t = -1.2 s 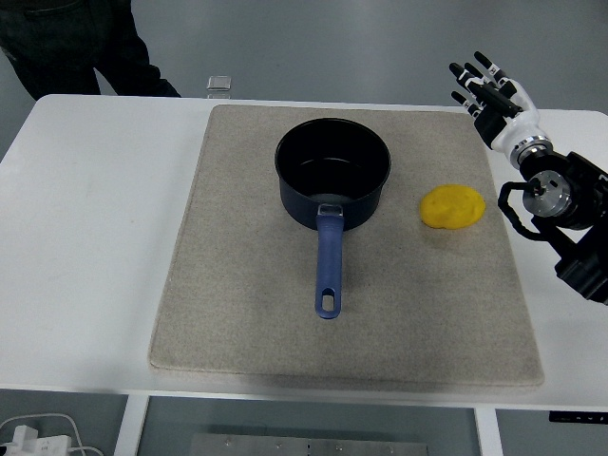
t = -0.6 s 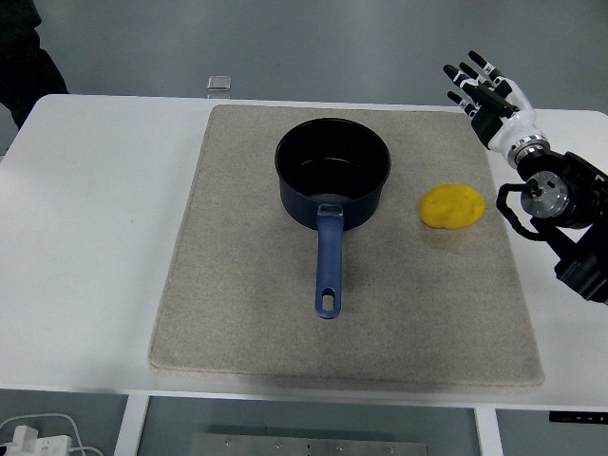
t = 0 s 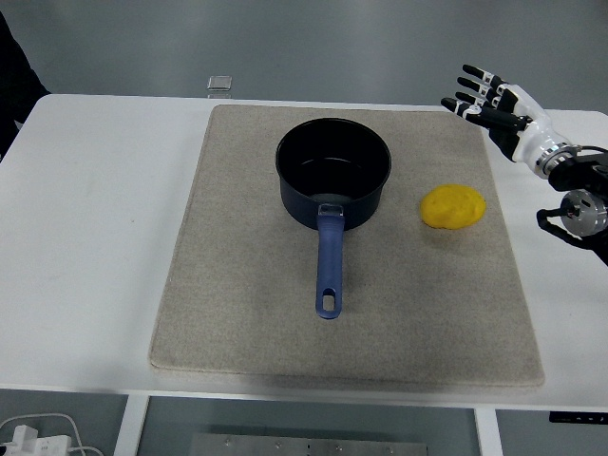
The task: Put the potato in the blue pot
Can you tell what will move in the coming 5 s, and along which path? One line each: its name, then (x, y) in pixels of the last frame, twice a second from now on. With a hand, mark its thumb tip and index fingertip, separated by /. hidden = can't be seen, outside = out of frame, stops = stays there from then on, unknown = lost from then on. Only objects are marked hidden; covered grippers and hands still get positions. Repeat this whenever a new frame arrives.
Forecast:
yellow potato: (452, 206) (452, 206) (452, 206) (452, 206) (452, 206) (452, 206) (452, 210) (449, 186) (444, 146) (398, 114) (341, 126)
black and white robot hand: (443, 102)/(465, 67) (477, 161)/(485, 112) (469, 202)/(471, 145) (454, 209)/(458, 148) (441, 218)/(445, 158) (439, 225)/(442, 170) (437, 227)/(437, 183) (434, 202)/(432, 162) (428, 163)/(426, 122) (382, 131)/(378, 89) (326, 143)/(321, 101)

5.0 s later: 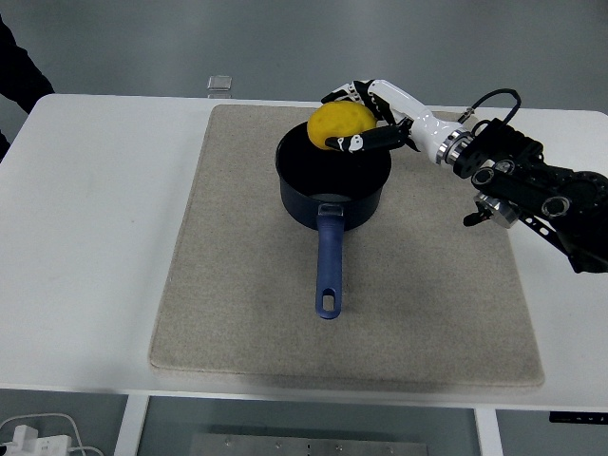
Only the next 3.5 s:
yellow potato: (342, 125) (328, 143) (327, 151) (325, 169) (323, 180) stops
black and white robot hand: (327, 142)/(322, 101) (313, 159)/(309, 119) (312, 163)/(308, 121) (321, 152)/(324, 96) (355, 113)/(372, 58) (402, 62)/(435, 21) (445, 66)/(475, 49) (469, 58)/(501, 45)

